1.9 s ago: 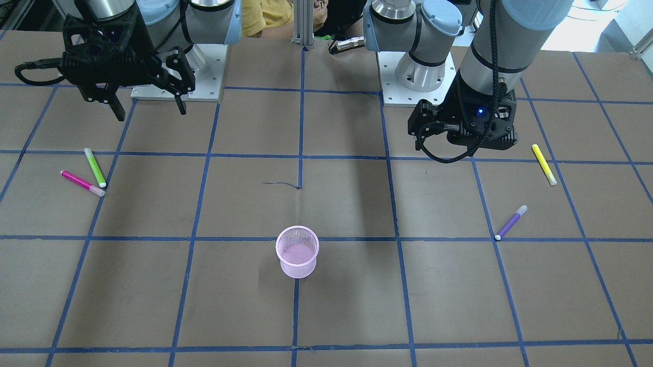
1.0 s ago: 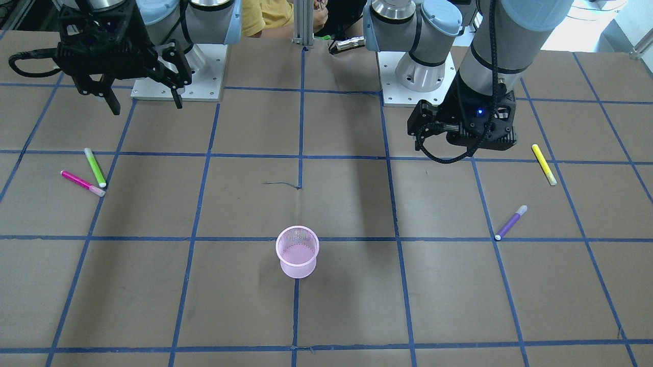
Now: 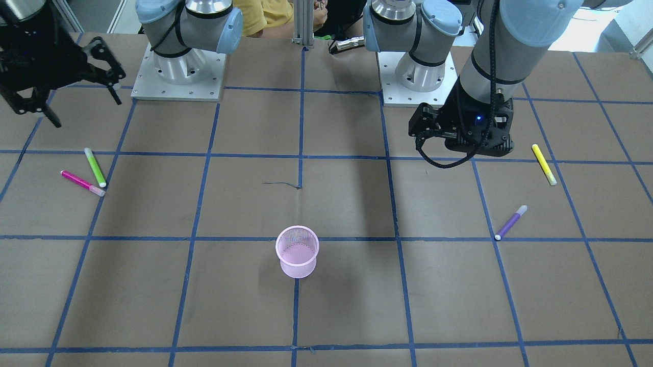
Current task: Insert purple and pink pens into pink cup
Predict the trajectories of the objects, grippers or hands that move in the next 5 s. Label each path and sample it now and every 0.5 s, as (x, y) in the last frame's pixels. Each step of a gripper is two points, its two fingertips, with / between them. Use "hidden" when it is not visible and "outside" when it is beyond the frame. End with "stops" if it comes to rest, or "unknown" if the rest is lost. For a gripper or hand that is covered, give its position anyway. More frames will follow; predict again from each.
pink pen: (83, 183) (83, 183) (83, 183) (83, 183) (83, 183) (83, 183) (83, 183) (70, 194) (58, 206) (91, 217) (165, 227)
purple pen: (511, 222) (511, 222) (511, 222) (511, 222) (511, 222) hidden hidden hidden hidden hidden (515, 207)
robot's left gripper: (466, 154)/(420, 147) (504, 183)/(466, 168) (526, 228)/(494, 204) (526, 244)/(497, 219) (523, 243)/(495, 220) (519, 243)/(493, 222) (509, 238)/(498, 229) (504, 237)/(498, 232) (509, 237)/(504, 232) (517, 233)/(511, 229) (509, 222)/(503, 217)
robot's right gripper: (119, 103)/(63, 123) (30, 101)/outside (49, 126)/(18, 157) (75, 163)/(47, 192) (66, 177)/(43, 206) (76, 170)/(58, 199) (83, 171)/(68, 196) (76, 183)/(70, 193) (57, 192)/(53, 197) (38, 217)/(33, 224) (120, 224)/(118, 232)

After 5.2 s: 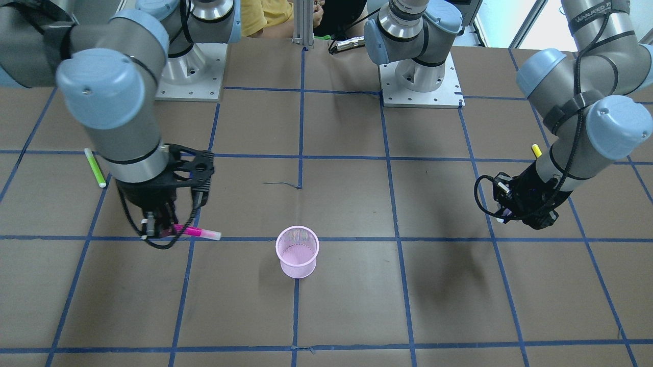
pink pen: (195, 231) (260, 228) (279, 238) (293, 251) stops
purple pen: (515, 207) (503, 202) (496, 204) (490, 206) (448, 211) (405, 217) (365, 224) (326, 231) (289, 239) (295, 256) (294, 257)
robot's left gripper: (503, 220)/(497, 214) (490, 215)/(484, 209) (481, 216)/(475, 211) (474, 219)/(468, 213) (460, 221)/(454, 215) (405, 231)/(398, 224) (319, 233)/(312, 226) (290, 248)/(284, 242) (277, 250)/(271, 244) (283, 257)/(267, 239) (339, 260)/(304, 229)
robot's right gripper: (172, 223)/(170, 232) (252, 221)/(251, 229) (268, 223)/(268, 230) (269, 225)/(269, 235) (260, 213)/(256, 251) (177, 172)/(150, 213) (137, 117)/(84, 145) (163, 114)/(103, 121) (179, 119)/(120, 122) (182, 125)/(123, 129) (179, 131)/(120, 137)

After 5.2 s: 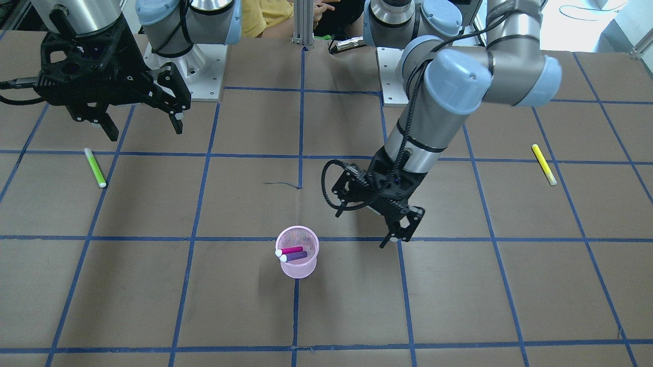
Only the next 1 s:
robot's left gripper: (379, 244)/(339, 216) (459, 173)/(412, 156) (472, 140)/(422, 132)

